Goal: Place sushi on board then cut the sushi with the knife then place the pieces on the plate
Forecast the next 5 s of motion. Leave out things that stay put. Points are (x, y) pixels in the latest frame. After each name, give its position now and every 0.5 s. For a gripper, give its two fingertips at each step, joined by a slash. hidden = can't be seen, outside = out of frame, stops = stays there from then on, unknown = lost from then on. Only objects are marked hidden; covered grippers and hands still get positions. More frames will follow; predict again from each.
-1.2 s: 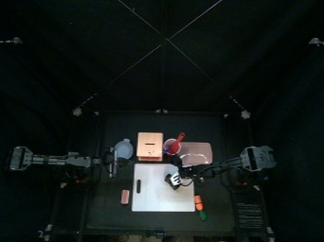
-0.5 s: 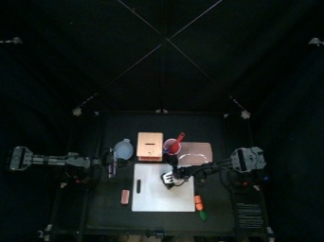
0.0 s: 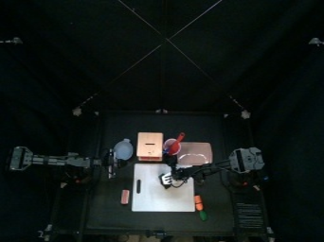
robot's left gripper: (131, 164)/(131, 164) (131, 165)/(131, 165) (130, 168)/(130, 171) (132, 167)/(131, 173) (132, 167)/(131, 173) (132, 166)/(131, 172) (132, 164)/(131, 171) stops
robot's right gripper: (163, 183)/(172, 179) (165, 180)/(173, 175) (173, 182)/(181, 174) (175, 177)/(181, 169) (183, 151)/(190, 143) (186, 142)/(192, 134) (184, 136)/(189, 128) (182, 133)/(186, 126) (179, 135)/(183, 128) (179, 139)/(183, 131) (179, 142)/(182, 135)

